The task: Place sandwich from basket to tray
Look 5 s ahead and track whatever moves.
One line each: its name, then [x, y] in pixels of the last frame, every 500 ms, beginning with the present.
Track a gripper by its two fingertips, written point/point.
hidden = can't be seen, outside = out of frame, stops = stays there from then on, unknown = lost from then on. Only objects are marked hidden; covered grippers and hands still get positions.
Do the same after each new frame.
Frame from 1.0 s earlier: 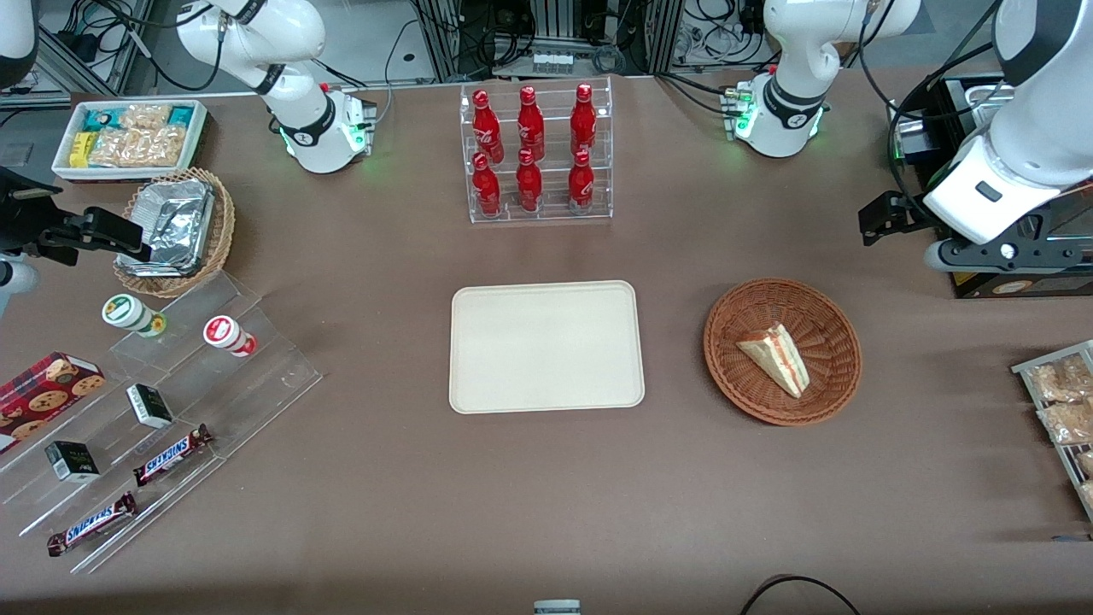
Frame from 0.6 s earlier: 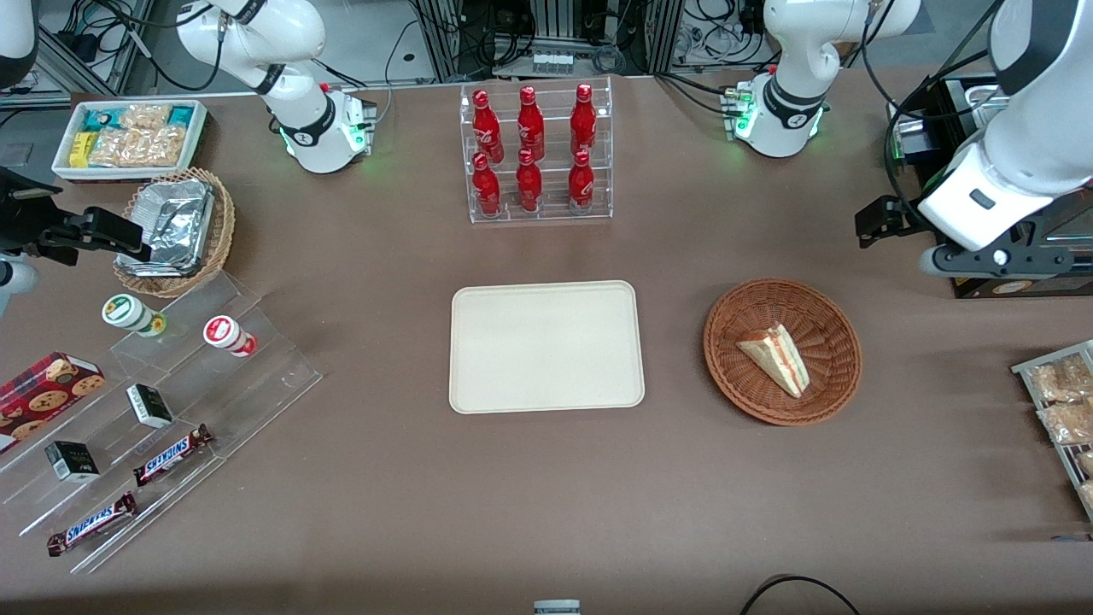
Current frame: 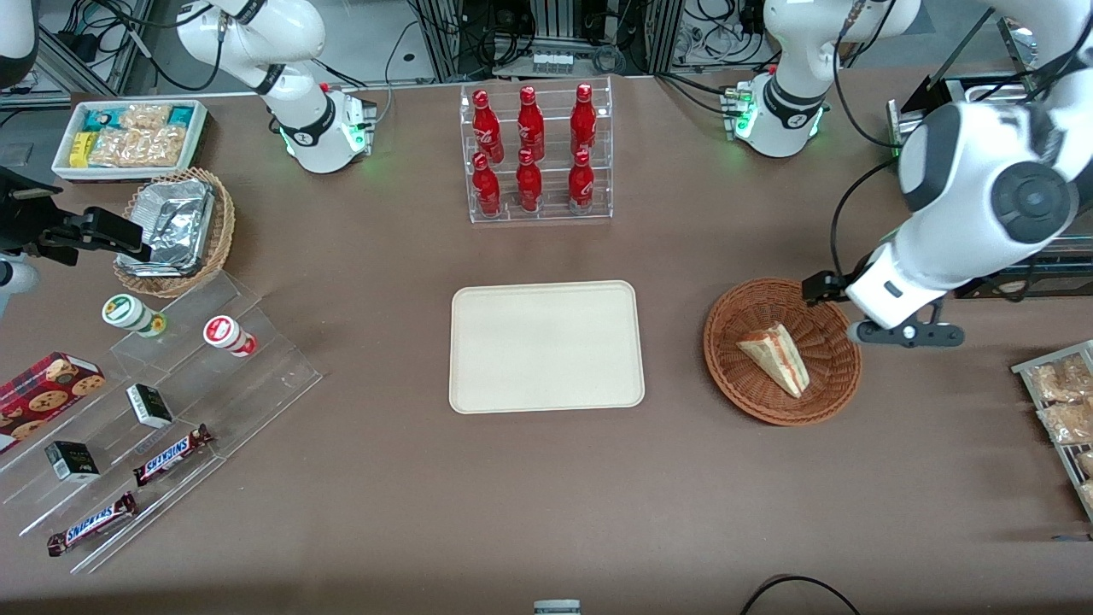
triangular sandwich: [775, 359] [775, 359] [775, 359] [775, 359] [775, 359] [752, 362] [728, 365] [654, 354] [577, 342] [566, 344] [555, 347]
gripper: [812, 300]/[870, 302] [791, 324]/[842, 320] [779, 339]/[817, 315] [769, 353]/[795, 318] [765, 356]/[784, 326] [776, 351]/[783, 341] [742, 351]/[747, 346] [640, 342]/[647, 339] [566, 317]/[573, 315] [542, 317]/[549, 315] [540, 328]/[546, 327]

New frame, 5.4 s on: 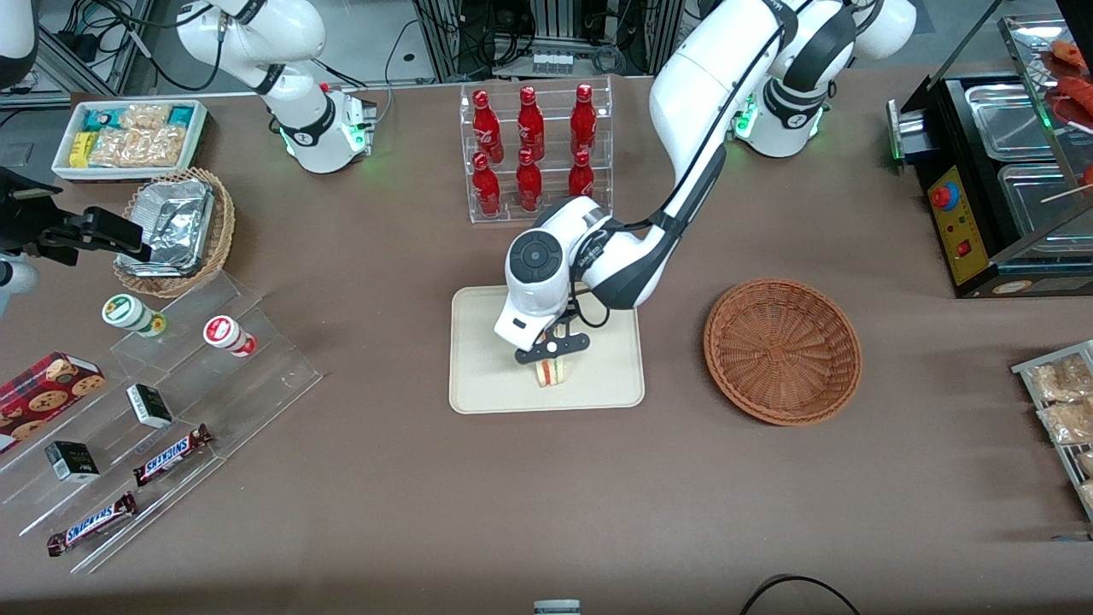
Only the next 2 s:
gripper: [538, 330]/[551, 327] [519, 337]/[564, 325] [572, 338]/[626, 328] [672, 337]/[729, 335] [772, 308]/[833, 315]

